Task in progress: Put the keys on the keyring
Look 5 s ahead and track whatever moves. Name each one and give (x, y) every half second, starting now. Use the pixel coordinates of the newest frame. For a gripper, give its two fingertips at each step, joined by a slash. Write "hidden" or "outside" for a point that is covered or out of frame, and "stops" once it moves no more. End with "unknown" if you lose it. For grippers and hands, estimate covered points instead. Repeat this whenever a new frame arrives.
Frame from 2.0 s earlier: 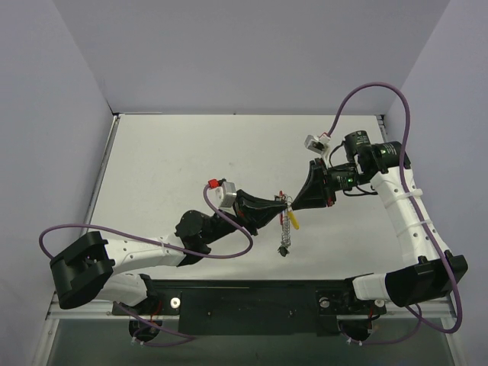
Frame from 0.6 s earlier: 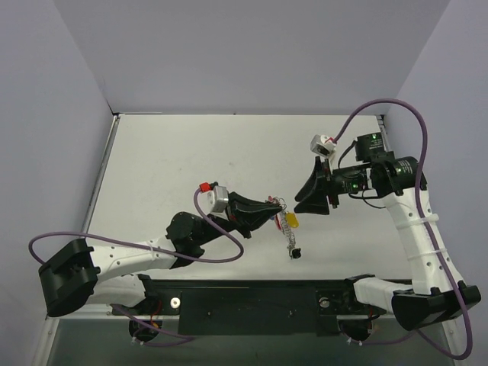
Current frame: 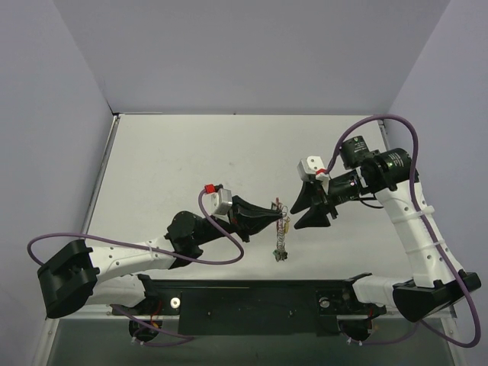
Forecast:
red-handled keyring with tagged keys: (281, 227) (281, 229) (283, 232) (281, 233) (287, 229) (290, 220) (292, 220) (291, 221) (291, 220) (281, 218) (273, 215)
robot's left gripper: (281, 214)/(281, 214) (283, 216)/(283, 216) (284, 218)/(284, 218) (284, 219)/(284, 219) (276, 211)/(279, 222) (281, 214)/(287, 230) (284, 202)/(290, 214) (289, 204)/(293, 212) (291, 205)/(293, 209) (289, 207)/(289, 207) (273, 201)/(273, 201)
robot's right gripper: (294, 226)/(291, 213) (292, 223)/(289, 216) (287, 223)/(285, 218) (286, 223)/(285, 220) (291, 218)/(291, 216) (296, 208)/(295, 206) (297, 209)/(297, 206) (296, 209)/(296, 207) (295, 210)/(295, 207) (300, 209)/(299, 197) (302, 212)/(299, 198)

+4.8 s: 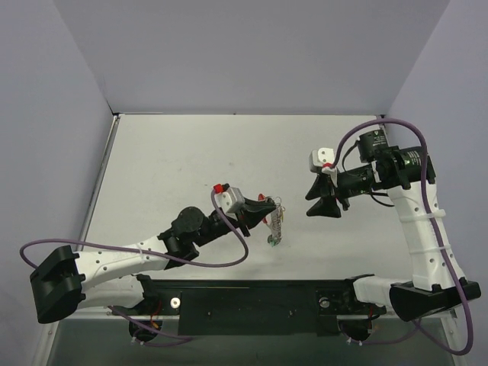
red-handled keyring with tagged keys: (273, 217) (272, 210) (273, 212) (274, 213) (276, 212) (272, 211) (270, 214) (279, 214) (274, 213) (241, 199) (206, 186)
robot's left gripper: (275, 205)/(275, 205) (271, 197)/(271, 197) (274, 198)/(274, 198) (274, 197)/(274, 197) (275, 197)/(275, 197) (275, 197)/(275, 197) (277, 196)/(277, 196) (276, 198)/(276, 198) (277, 199)/(277, 199) (265, 195)/(265, 195) (195, 167)/(195, 167)
robot's right gripper: (307, 212)/(306, 198) (293, 210)/(289, 197) (289, 211)/(286, 200) (290, 213)/(287, 203) (284, 208)/(283, 201) (282, 207)/(281, 205) (281, 206)/(281, 203) (285, 200)/(285, 198) (285, 206)/(285, 201) (313, 202)/(319, 189) (315, 212)/(323, 205)

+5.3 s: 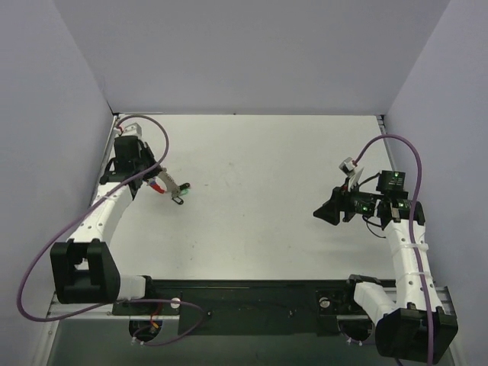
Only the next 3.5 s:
red-handled keyring with tagged keys: (166, 183) (166, 193) stops
robot's left gripper: (159, 166)/(159, 166) (132, 163)/(150, 154) (147, 175)/(166, 168) (143, 182)/(166, 178) (139, 184)/(163, 179) (142, 187)/(165, 184) stops
robot's right gripper: (315, 213)/(323, 205) (320, 210)/(328, 204) (338, 183)/(361, 181) (363, 168)/(391, 178) (363, 170)/(390, 181) (358, 168)/(383, 180) stops

